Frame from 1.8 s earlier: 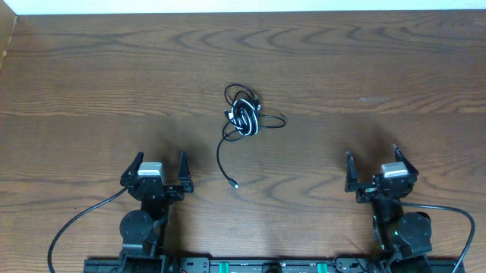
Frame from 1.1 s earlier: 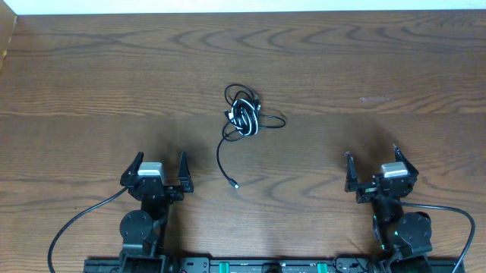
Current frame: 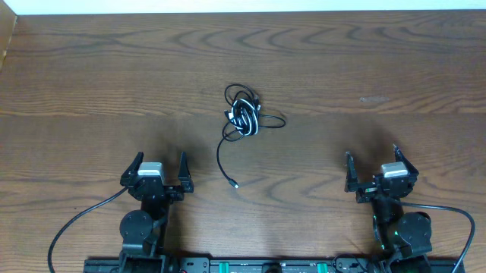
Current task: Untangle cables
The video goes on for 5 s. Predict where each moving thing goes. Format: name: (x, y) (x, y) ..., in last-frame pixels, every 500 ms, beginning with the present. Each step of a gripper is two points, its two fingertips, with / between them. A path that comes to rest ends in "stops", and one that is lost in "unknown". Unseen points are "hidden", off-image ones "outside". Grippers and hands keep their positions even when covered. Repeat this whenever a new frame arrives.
black cable: (242, 123) (242, 123) (242, 123) (242, 123) (242, 123) (242, 123) (242, 123) (242, 123) (241, 125) (240, 124) (245, 107)
white cable: (245, 117) (245, 117) (245, 117) (245, 117) (245, 117) (245, 117) (245, 117) (245, 117) (243, 118) (242, 117) (243, 101)
robot's left gripper: (144, 154)/(184, 154) (144, 154)/(184, 154) (144, 154)/(183, 154) (154, 161)/(191, 162) (156, 145)/(195, 143) (159, 124)/(198, 119) (187, 102)/(188, 101) (213, 114)/(238, 108) (232, 111)/(256, 107) (244, 114)/(248, 114) (246, 101)/(248, 101)

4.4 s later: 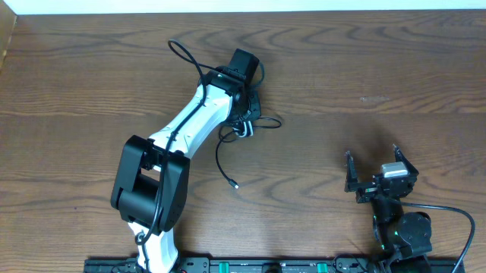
black cable: (239, 127) (244, 110) (248, 93) (253, 76) (276, 79) (289, 82) (294, 84) (300, 91) (306, 100) (306, 107) (308, 106)
white cable: (241, 120) (243, 104) (245, 89) (246, 74) (269, 77) (282, 80) (287, 81) (293, 88) (300, 99) (304, 105) (301, 109)
robot's left gripper: (240, 115)/(252, 113) (244, 107)/(246, 106) (239, 83)/(240, 83) (244, 67)/(244, 67) (273, 73)/(273, 74) (275, 75)/(275, 76) (286, 81)/(286, 82) (285, 82)/(285, 83) (293, 94)/(293, 95) (302, 106)/(301, 108) (300, 110)/(300, 111)
robot's right gripper: (349, 156)/(392, 150) (349, 156)/(392, 150) (349, 156)/(392, 150) (340, 156)/(384, 141) (325, 128)/(365, 102) (310, 102)/(325, 87) (359, 69)/(373, 71) (362, 45)/(374, 48) (355, 67)/(361, 66) (341, 82)/(348, 82) (339, 73)/(339, 73)

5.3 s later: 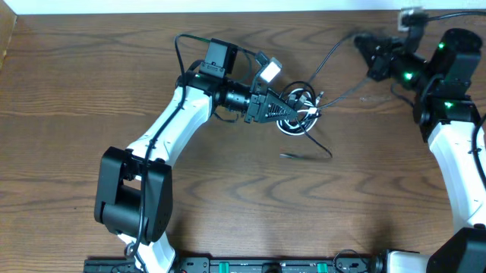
black cable: (313, 102) (327, 89) (323, 100) (320, 104) (319, 105) (311, 116) (296, 125) (287, 127) (285, 129) stops
white cable: (298, 111) (283, 111) (265, 102) (243, 92) (231, 82) (226, 88) (223, 102) (225, 107) stops
robot's left gripper: (296, 113)/(296, 114) (281, 110)/(281, 110) (265, 101)/(266, 102) (237, 89)/(238, 89) (224, 74)/(225, 74) (224, 80)/(225, 79) (210, 107)/(213, 102) (196, 121)/(215, 101) (212, 94)/(214, 92) (204, 82)/(225, 77) (206, 84)/(226, 80)
robot's right gripper: (357, 39)/(357, 39) (424, 29)/(424, 29) (458, 87)/(458, 87) (470, 108)/(470, 108) (447, 104)/(447, 104) (404, 99)/(404, 99) (381, 103)/(381, 103) (371, 104)/(371, 104) (372, 110)/(374, 110) (350, 97)/(372, 100) (318, 98)/(334, 97)

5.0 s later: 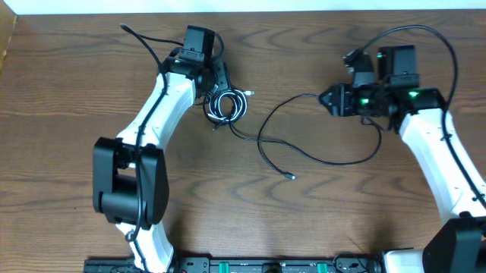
black cable: (284, 132) (284, 132) (267, 141) (259, 142) (256, 143) (254, 143) (254, 146) (258, 148) (263, 152) (279, 150) (283, 148)
white cable: (228, 105) (228, 105) (213, 114) (205, 118) (200, 121) (198, 122) (200, 123) (204, 125) (205, 134) (222, 123) (231, 119)
robot's left gripper: (206, 84)/(226, 80) (217, 89)/(236, 85) (216, 100)/(218, 100) (210, 104)/(211, 103) (196, 107)/(213, 96) (192, 115)/(210, 106) (189, 118)/(212, 109) (191, 113)/(207, 107) (198, 113)/(199, 113) (169, 100)/(170, 99) (166, 112)/(186, 98)
robot's right gripper: (318, 98)/(334, 97) (280, 116)/(293, 112) (253, 136)/(265, 131) (232, 135)/(244, 126) (209, 144)/(224, 129) (204, 156)/(217, 143) (213, 158)/(213, 158) (217, 142)/(217, 142) (234, 155)/(234, 155) (264, 142)/(264, 142) (267, 141)/(267, 141)

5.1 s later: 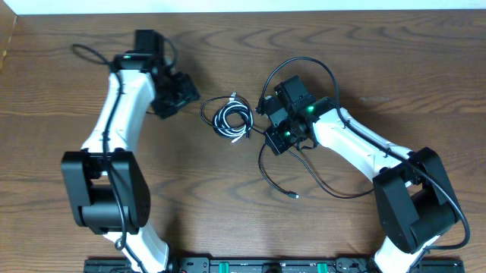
black cable: (283, 148) (284, 149) (284, 149) (284, 149) (286, 149) (286, 141) (287, 133) (287, 126) (273, 133) (272, 135) (286, 132)
white cable: (232, 119) (235, 121) (235, 120) (235, 120) (238, 118) (231, 115) (224, 112) (216, 108) (175, 106) (175, 102) (215, 96)
robot's left gripper: (175, 110)/(195, 98) (196, 92)/(211, 90) (209, 100)/(223, 103) (216, 110)/(228, 113) (224, 112)/(226, 113) (206, 116)/(207, 116) (187, 114)/(188, 114) (199, 111)/(200, 111) (156, 94)/(157, 94) (159, 95)/(160, 94) (198, 85)/(199, 85)
robot's right gripper: (267, 141)/(267, 141) (271, 144)/(271, 144) (271, 142)/(271, 142) (271, 142)/(271, 142) (271, 141)/(271, 141) (276, 138)/(276, 138) (309, 95)/(309, 95) (328, 78)/(328, 78) (367, 68)/(367, 68) (361, 77)/(386, 62) (331, 77)/(360, 62)

